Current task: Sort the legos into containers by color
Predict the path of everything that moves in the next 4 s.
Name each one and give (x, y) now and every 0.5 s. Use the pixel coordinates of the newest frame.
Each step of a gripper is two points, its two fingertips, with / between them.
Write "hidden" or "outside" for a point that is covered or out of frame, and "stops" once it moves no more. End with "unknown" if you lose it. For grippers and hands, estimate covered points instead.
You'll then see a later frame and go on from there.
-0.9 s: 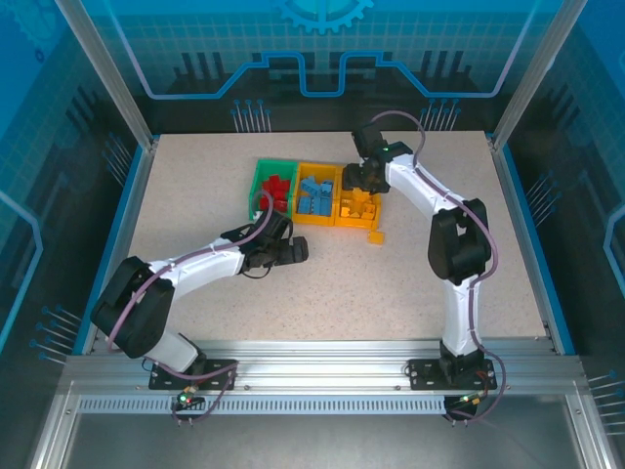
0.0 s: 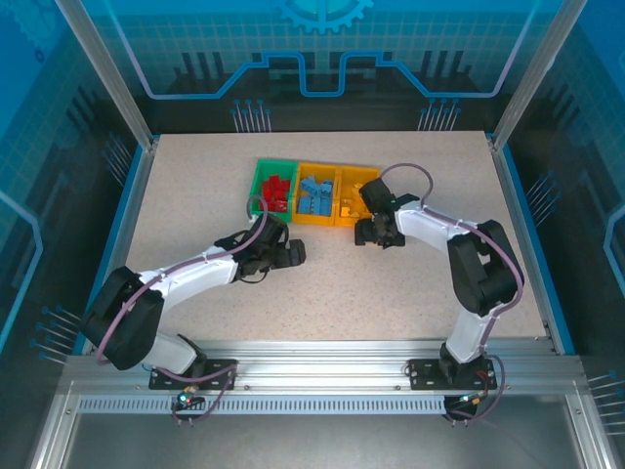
yellow lego brick: hidden (376, 237) hidden hidden (358, 198) stops
robot's left gripper: (265, 257)/(297, 252) (264, 257)/(296, 252) (263, 258)/(296, 253) (261, 258)/(293, 254) (247, 255)/(281, 251) (206, 239)/(243, 236) (184, 232)/(219, 226) (200, 226)/(232, 223) (202, 221)/(234, 219)
robot's right gripper: (363, 239)/(389, 239) (364, 240)/(383, 241) (369, 243)/(381, 243) (352, 193)/(366, 194) (345, 186)/(372, 188) (411, 210)/(446, 211) (409, 221)/(443, 219) stops

